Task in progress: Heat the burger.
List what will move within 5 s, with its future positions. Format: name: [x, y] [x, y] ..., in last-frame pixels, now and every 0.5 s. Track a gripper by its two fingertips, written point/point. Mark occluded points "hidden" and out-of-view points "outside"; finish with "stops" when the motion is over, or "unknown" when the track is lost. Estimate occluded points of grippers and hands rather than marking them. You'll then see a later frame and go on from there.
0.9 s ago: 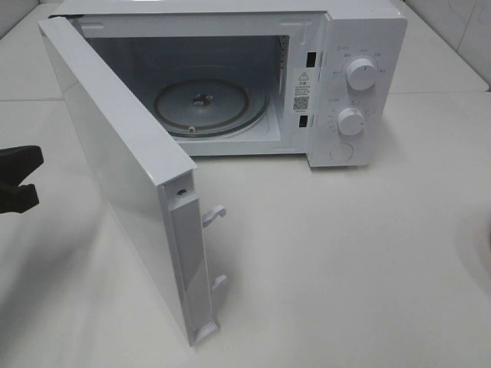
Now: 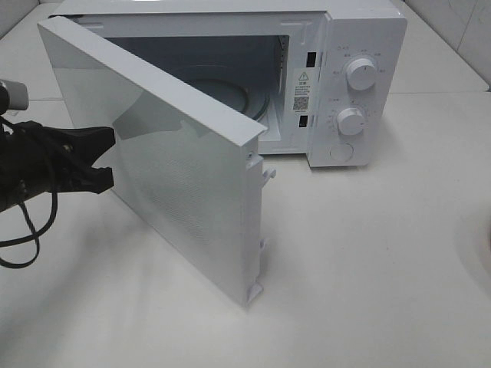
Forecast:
white microwave door: [153, 154] [175, 135] [189, 113] [193, 101] [193, 99] stops
left gripper: [112, 179]/[114, 136] [143, 154]/[135, 121] [178, 133]/[159, 103] [207, 113]/[180, 85] [225, 111]/[195, 82] [251, 112]/[221, 81] [277, 109]/[247, 78] [285, 86]/[248, 67] [262, 142]/[232, 144] [232, 200]/[162, 185] [114, 211]/[58, 194]

